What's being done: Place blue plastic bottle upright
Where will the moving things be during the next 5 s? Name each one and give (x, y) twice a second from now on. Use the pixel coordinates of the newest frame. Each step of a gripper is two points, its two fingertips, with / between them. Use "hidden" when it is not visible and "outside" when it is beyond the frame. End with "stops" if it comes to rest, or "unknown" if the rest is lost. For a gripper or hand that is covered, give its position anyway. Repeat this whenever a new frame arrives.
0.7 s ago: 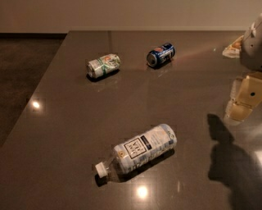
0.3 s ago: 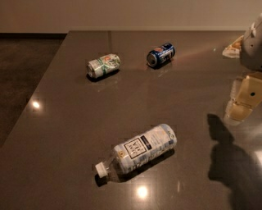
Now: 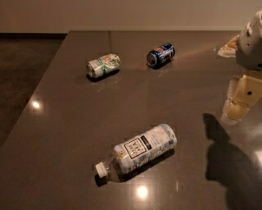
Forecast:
clear plastic bottle with blue label: (138, 153) (138, 153) (138, 153) (138, 153) (138, 153) (138, 153) (138, 153) (138, 152) (136, 151) (137, 138) (138, 119)
robot gripper: (227, 122)/(219, 53) (211, 130)/(193, 60) (198, 143)/(174, 71) (186, 157)/(156, 85) (174, 172)/(139, 99) (165, 182)/(130, 109) (157, 185)/(124, 118) (148, 181)/(122, 127) (139, 169)/(129, 141) (138, 155)/(128, 128) (136, 132)/(130, 106)

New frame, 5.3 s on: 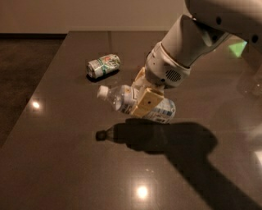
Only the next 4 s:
clear plastic bottle with blue label: (139, 104) (142, 91) (144, 84) (144, 79) (144, 80) (144, 83) stops
robot gripper: (135, 115)/(131, 91) (135, 101)/(135, 80) (136, 93)/(138, 74) (136, 87)/(139, 70) (136, 87)/(141, 71) (136, 90)/(142, 74) (137, 96)/(146, 72) (139, 104)/(150, 67) (140, 112)/(154, 62)

